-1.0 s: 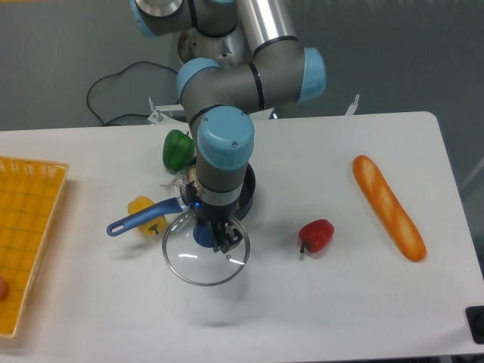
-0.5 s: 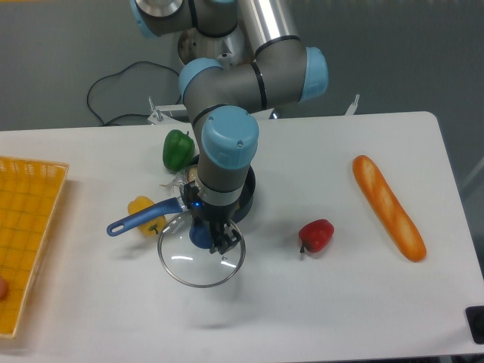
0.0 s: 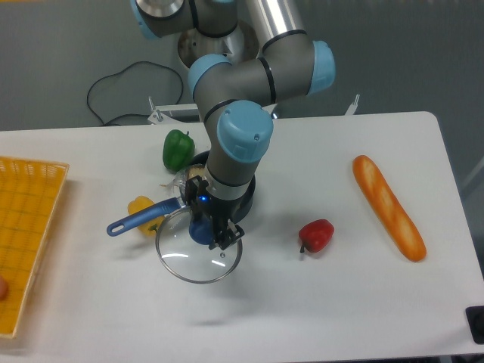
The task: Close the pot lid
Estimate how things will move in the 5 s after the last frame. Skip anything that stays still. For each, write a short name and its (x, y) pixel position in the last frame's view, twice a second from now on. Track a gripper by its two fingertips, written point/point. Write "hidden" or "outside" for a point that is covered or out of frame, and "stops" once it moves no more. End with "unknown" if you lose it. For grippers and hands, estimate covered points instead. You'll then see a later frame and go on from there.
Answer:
glass pot lid with blue knob: (199, 244) (200, 234) (204, 219) (203, 200) (198, 189) (196, 181) (198, 177) (199, 176) (202, 175) (206, 174) (207, 173)
gripper: (211, 244)/(198, 228) (212, 234)/(200, 218) (217, 220)/(205, 204) (216, 200)/(205, 183) (210, 189)/(200, 172) (208, 183)/(199, 166) (210, 179)/(202, 162) (211, 179)/(203, 160) (213, 179)/(204, 161) (220, 176)/(211, 158) (218, 175)/(209, 157)

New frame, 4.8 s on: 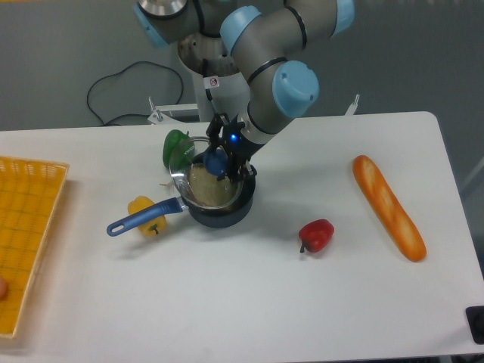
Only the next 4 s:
gripper: (219, 176)/(210, 158) (218, 176)/(209, 158) (219, 177)/(209, 158) (219, 180)/(210, 160) (220, 182)/(209, 158) (220, 182)/(208, 157) (228, 188)/(210, 152) (250, 177)/(231, 141) (291, 167)/(269, 134)

